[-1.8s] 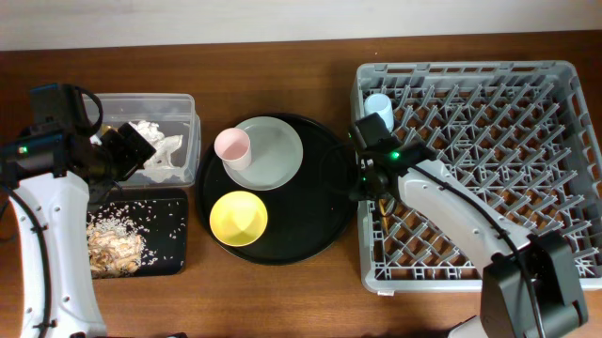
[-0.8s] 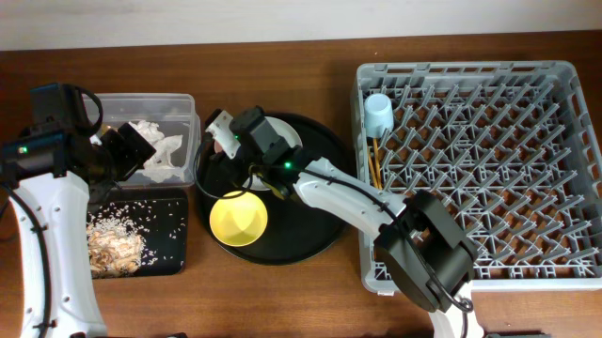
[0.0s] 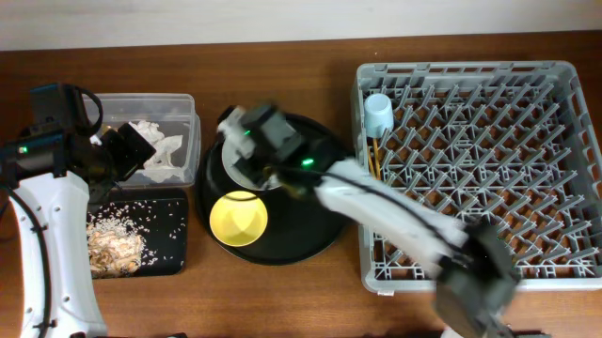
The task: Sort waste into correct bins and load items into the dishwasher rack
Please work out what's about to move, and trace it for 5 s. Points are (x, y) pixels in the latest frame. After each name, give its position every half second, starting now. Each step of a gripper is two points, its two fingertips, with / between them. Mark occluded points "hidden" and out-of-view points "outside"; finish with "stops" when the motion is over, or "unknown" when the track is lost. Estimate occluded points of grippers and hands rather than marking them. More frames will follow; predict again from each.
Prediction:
pink cup: hidden hidden (363, 151) (378, 156) (390, 160) stops
grey plate: (262, 153) (262, 153) (262, 153) (262, 153) (262, 153) (262, 153) (262, 153) (272, 171) (450, 71) (442, 113) (438, 120)
yellow bowl: (238, 218) (238, 218) (238, 218) (238, 218) (238, 218) (238, 218) (238, 218) (260, 233) stops
robot's right gripper: (244, 148)/(244, 148) (379, 139)/(379, 139) (367, 151)/(368, 150) (374, 174)/(380, 176) (401, 168)/(414, 164) (302, 163)/(316, 157) (290, 154)/(309, 147) (309, 153)/(309, 152) (487, 90)/(488, 90) (472, 107)/(473, 107) (409, 87)/(450, 80)

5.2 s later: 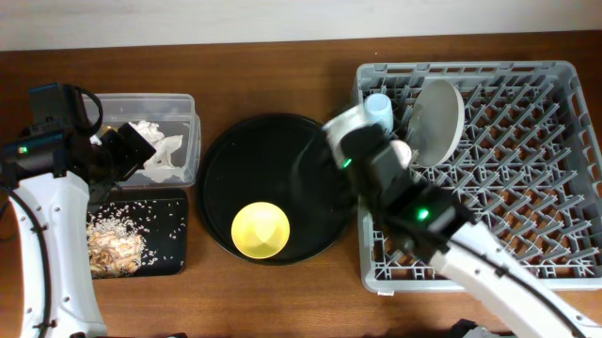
yellow bowl: (260, 230) (260, 230) (260, 230) (264, 229) (279, 227) (322, 212) (381, 193) (392, 196) (394, 194) (395, 193) hidden
robot's right gripper: (319, 158)/(348, 140) (238, 262)/(241, 257) (238, 261)/(246, 250) (248, 260)/(254, 251) (254, 255)/(255, 255) (333, 209)/(333, 209) (396, 193)/(396, 193) (408, 189)/(404, 193) (445, 164)/(445, 181) (407, 236)/(451, 224) (354, 243)/(397, 228)

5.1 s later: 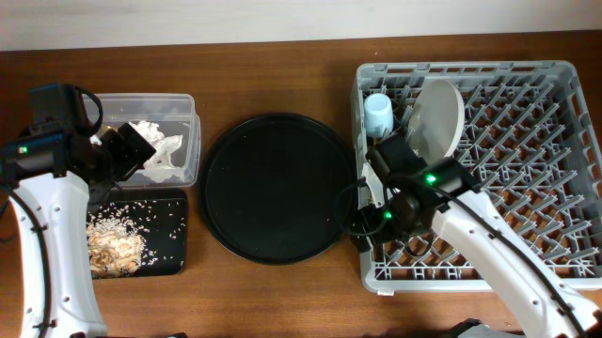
robot's right gripper: (354, 241)/(398, 228) (362, 237)/(407, 223) (388, 234)/(395, 232) (415, 229)/(419, 228) (412, 216)/(417, 215) (366, 216)/(377, 215) (368, 221)/(377, 220) (335, 187)/(382, 178) (378, 172)/(430, 166) (481, 188)/(533, 191) (426, 202)/(470, 206)

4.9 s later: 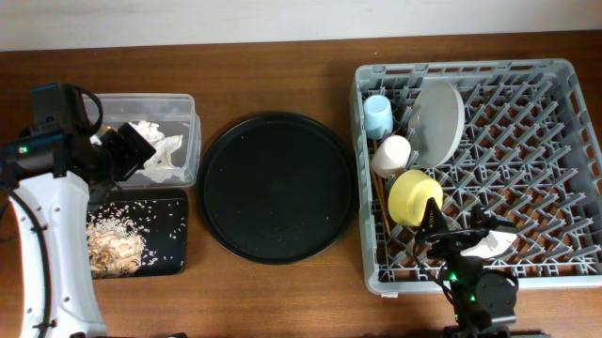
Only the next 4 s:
robot's left gripper: (109, 190)/(147, 151) (109, 190)/(147, 151) (109, 190)/(147, 151) (128, 212)/(179, 183) (166, 201)/(206, 197) (160, 213)/(212, 217) stops
robot's right gripper: (432, 200)/(473, 207) (417, 208)/(468, 201) stops

